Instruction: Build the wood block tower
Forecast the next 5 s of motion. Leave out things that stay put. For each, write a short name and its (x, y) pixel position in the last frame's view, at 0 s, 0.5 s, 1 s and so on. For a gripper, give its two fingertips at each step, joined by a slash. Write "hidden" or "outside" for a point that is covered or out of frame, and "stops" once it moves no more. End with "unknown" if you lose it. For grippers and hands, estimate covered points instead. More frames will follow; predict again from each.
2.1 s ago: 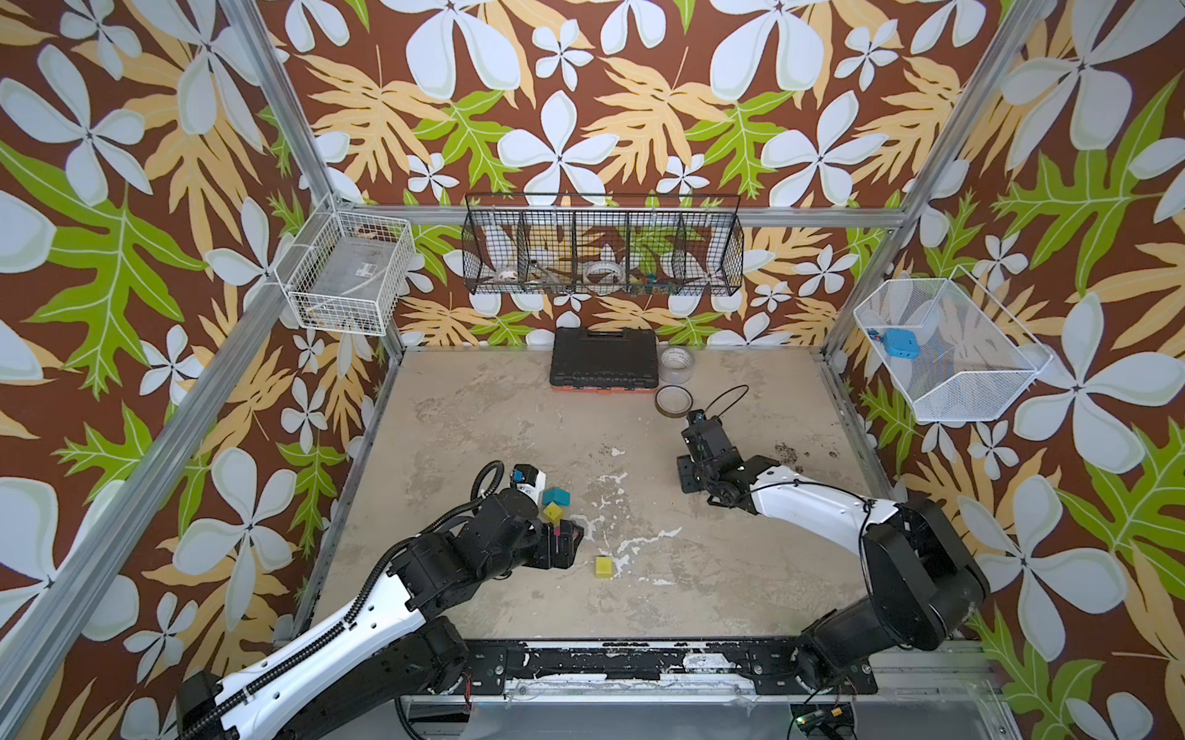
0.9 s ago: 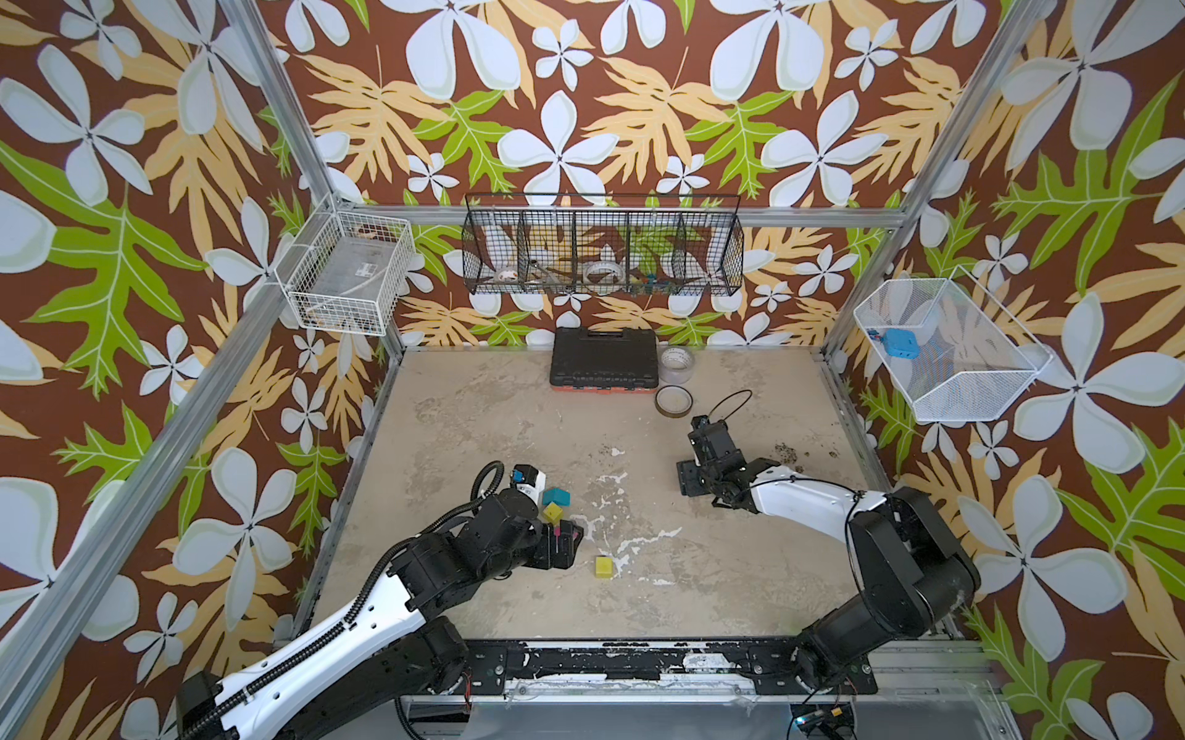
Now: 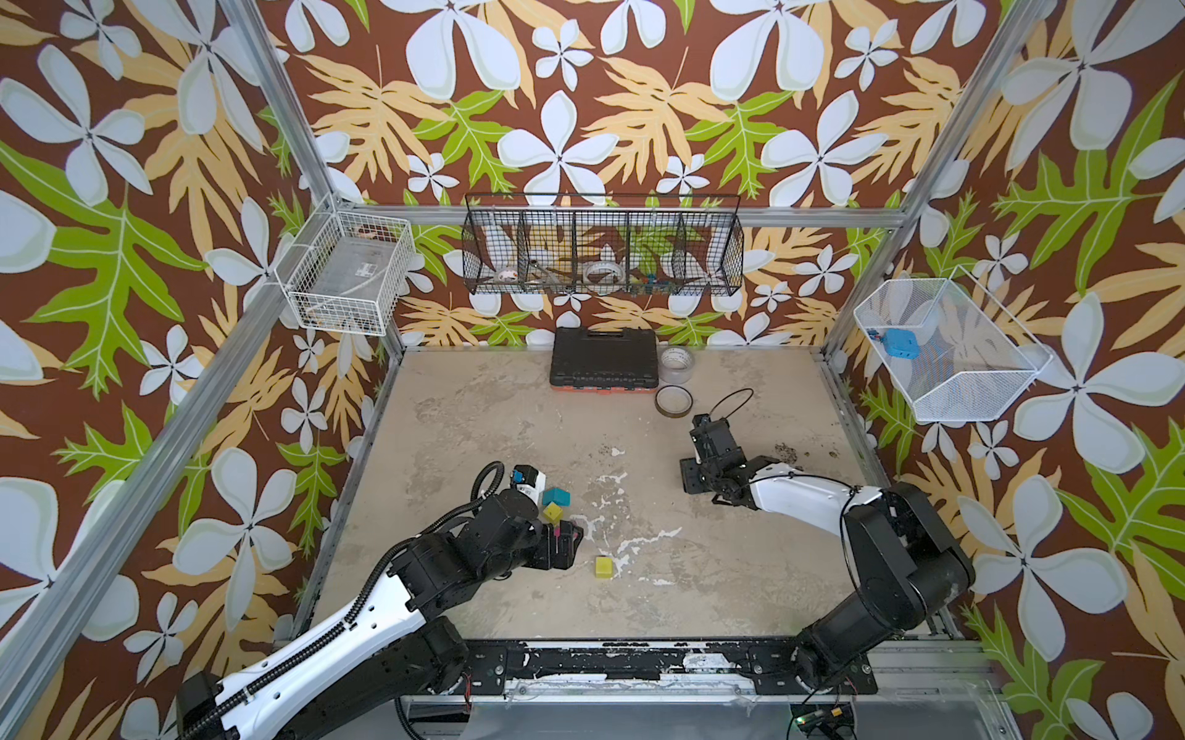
yellow wooden cube: (604, 566) (604, 566) (604, 566) (604, 566) (604, 566) (604, 566) hidden hidden hidden hidden (644, 518)
robot's left gripper: (535, 529)/(582, 534) (535, 528)/(582, 534) (534, 527)/(581, 532) (534, 528)/(581, 532) (528, 524)/(575, 523) (523, 517)/(570, 516) stops
robot's right gripper: (684, 472)/(710, 468) (684, 462)/(717, 458) (649, 516)/(682, 503) (622, 543)/(656, 528) (626, 554)/(661, 540) (631, 564)/(666, 550) (581, 573)/(616, 555) (586, 567)/(617, 553) (594, 564)/(613, 557) (607, 556)/(620, 551) (656, 499)/(670, 496)

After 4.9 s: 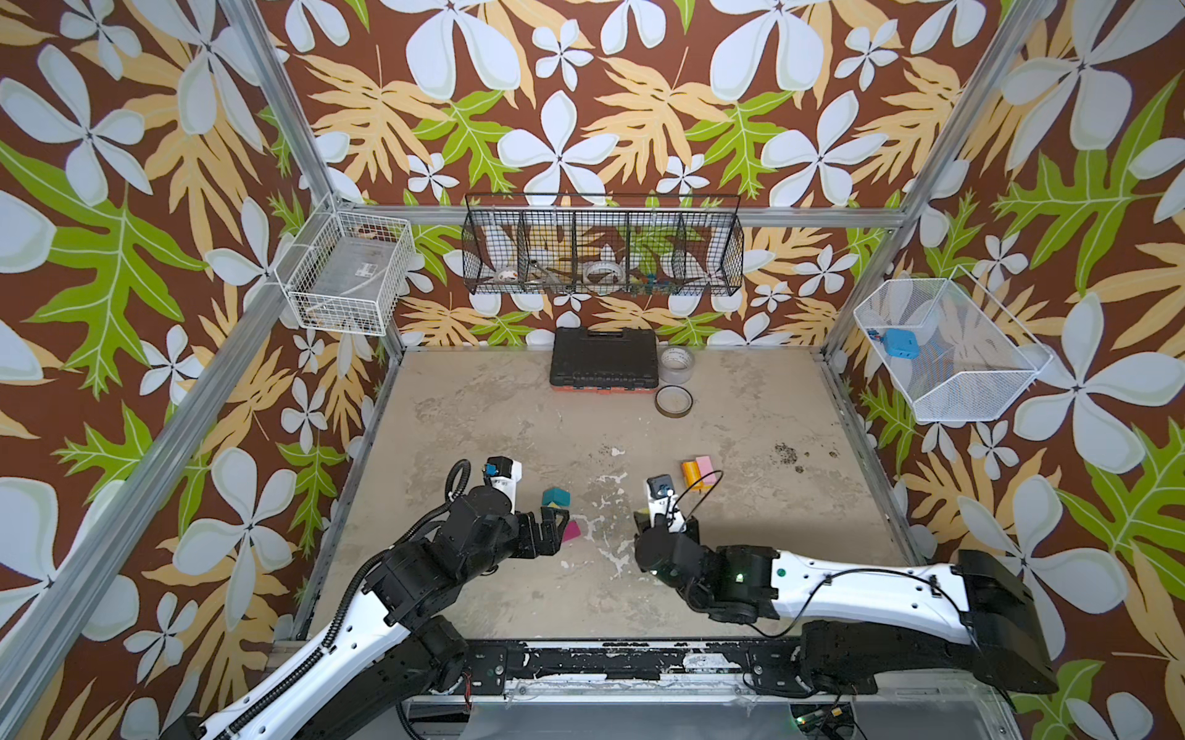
robot's right gripper: (635, 516)/(649, 512) (711, 478)/(724, 478) (715, 473)/(728, 472) (703, 466)/(716, 465) (702, 462)/(714, 461) (701, 464)/(713, 463) (700, 464)/(712, 463) (699, 465)/(712, 463) (696, 465)/(715, 463) stops

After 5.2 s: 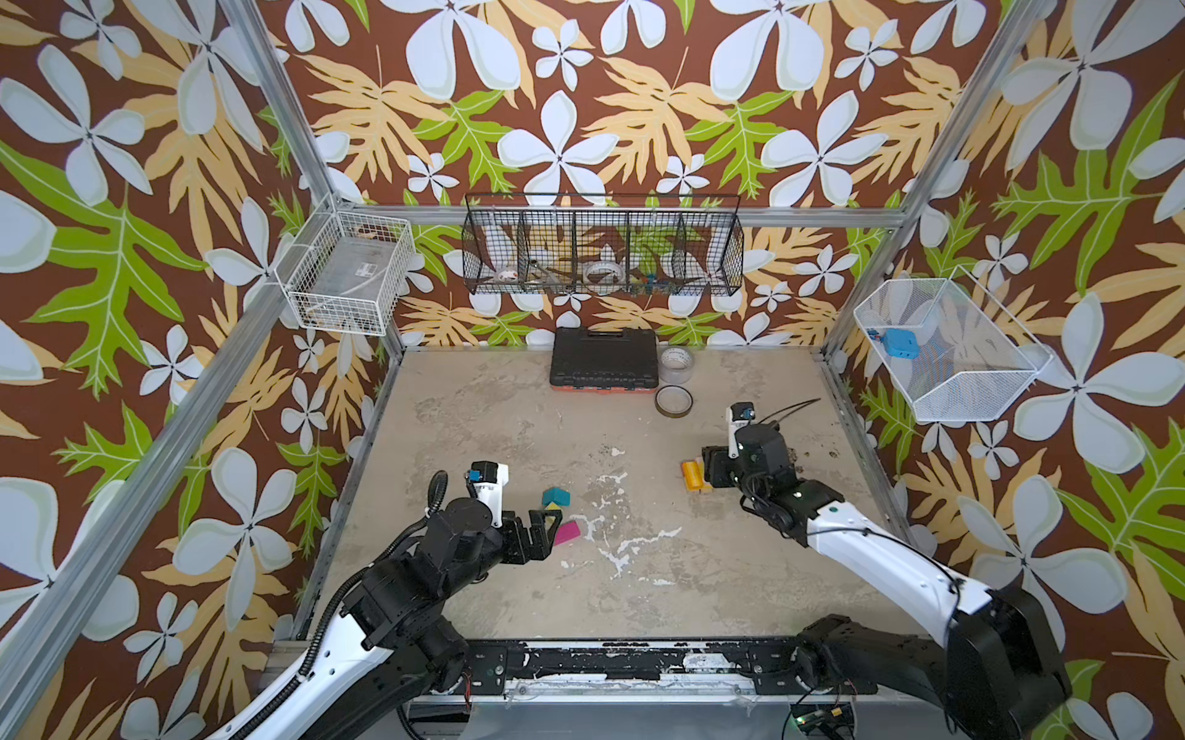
yellow wooden cube: (552, 512) (552, 512) (552, 512) hidden hidden hidden hidden (648, 481) (684, 474) (690, 468) hidden
robot's right gripper: (702, 451)/(732, 450) (636, 498)/(666, 484) (581, 522)/(609, 505) (539, 516)/(565, 498) (538, 520)/(556, 506) (543, 518)/(553, 510) (575, 500)/(584, 494) (635, 482)/(646, 478) (678, 475)/(689, 472) (688, 473)/(699, 472) (683, 465)/(694, 464)

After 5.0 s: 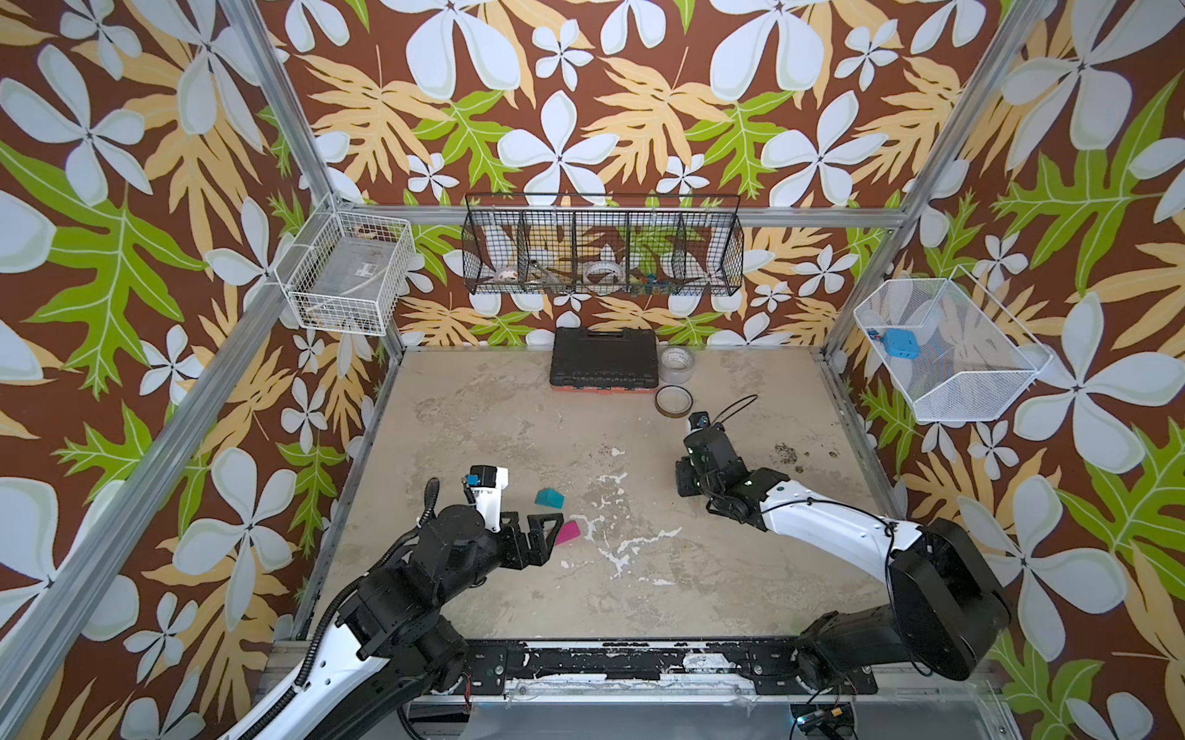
robot's right gripper: (682, 465)/(693, 464) (679, 463)/(690, 462) (682, 465)/(693, 463) (683, 464)/(694, 462) (683, 465)/(693, 464) (682, 467)/(696, 466) (682, 466)/(698, 465) (681, 464)/(699, 462) (678, 460)/(718, 457) stops

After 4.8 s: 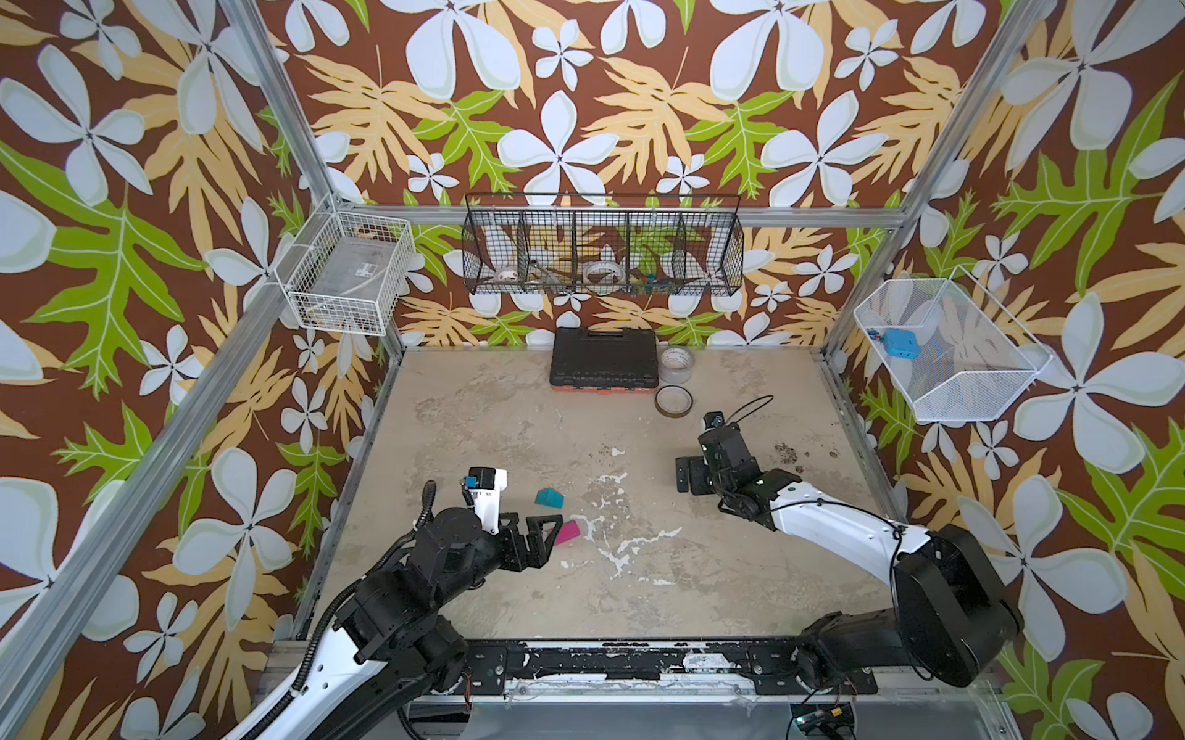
robot's left gripper: (520, 517)/(562, 520) (520, 517)/(562, 520) (520, 517)/(562, 519) (520, 517)/(562, 519) (520, 517)/(562, 519) (521, 517)/(563, 519) (514, 512)/(557, 508) (508, 507)/(550, 502) stops
robot's right gripper: (679, 466)/(724, 462) (679, 467)/(720, 464) (682, 467)/(715, 464) (685, 466)/(714, 464) (685, 466)/(715, 464) (689, 453)/(729, 452) (631, 508)/(667, 489) (595, 526)/(633, 502) (560, 536)/(599, 509) (547, 540)/(587, 515) (548, 537)/(576, 520)

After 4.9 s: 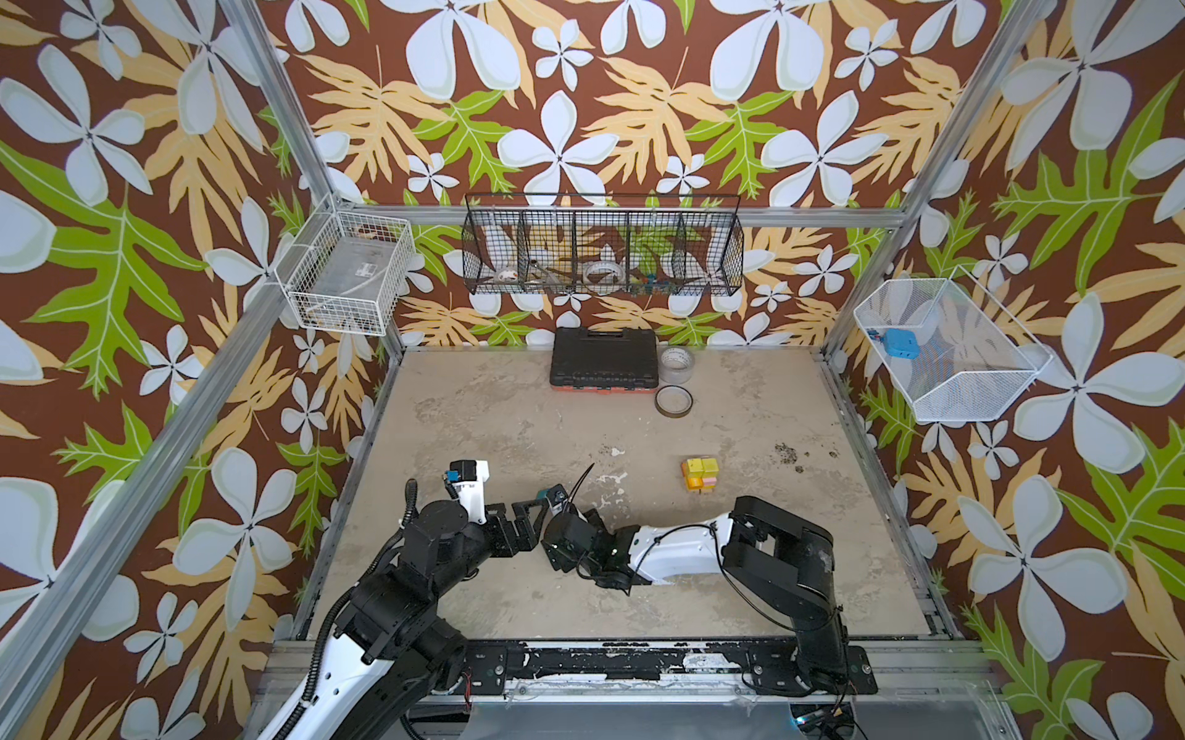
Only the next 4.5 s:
magenta rectangular block: hidden hidden (602, 503) (648, 489) (694, 475) (722, 466) hidden hidden hidden hidden
robot's right gripper: (547, 540)/(578, 521) (553, 536)/(575, 523) (590, 505)/(615, 494) (676, 461)/(703, 458) (716, 461)/(743, 462) (704, 463)/(731, 462) (686, 457)/(711, 453) stops

